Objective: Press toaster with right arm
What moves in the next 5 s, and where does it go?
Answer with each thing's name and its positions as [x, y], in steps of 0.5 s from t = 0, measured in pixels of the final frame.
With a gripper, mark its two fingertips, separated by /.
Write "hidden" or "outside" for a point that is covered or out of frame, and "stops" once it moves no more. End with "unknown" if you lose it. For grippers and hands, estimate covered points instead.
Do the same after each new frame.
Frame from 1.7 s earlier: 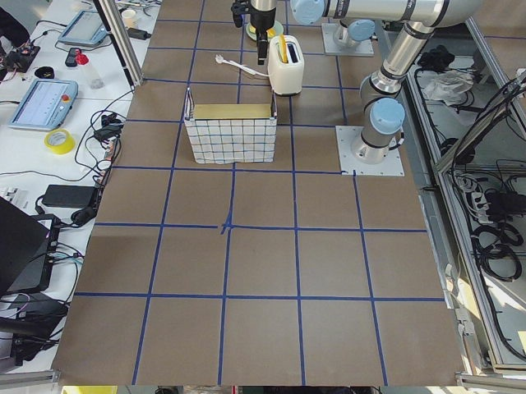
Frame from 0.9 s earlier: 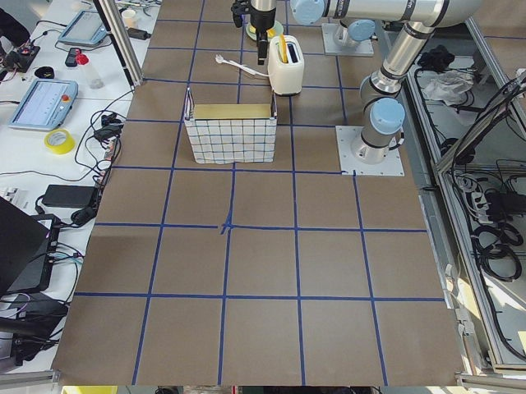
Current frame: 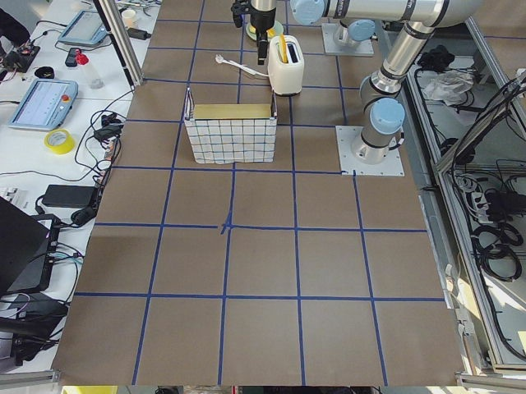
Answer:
robot's right gripper: outside outside outside outside outside outside outside [269, 9]/[269, 9] [276, 24]/[276, 24] [279, 32]/[279, 32] [281, 35]/[281, 35]

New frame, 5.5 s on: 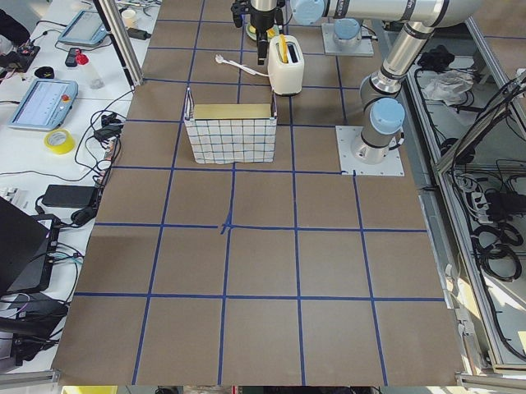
robot's right gripper: [282, 37]/[282, 37] [281, 39]/[281, 39] [280, 41]/[280, 41] [280, 43]/[280, 43] [278, 41]/[278, 41] [273, 24]/[273, 24] [267, 6]/[268, 5] outside outside outside outside

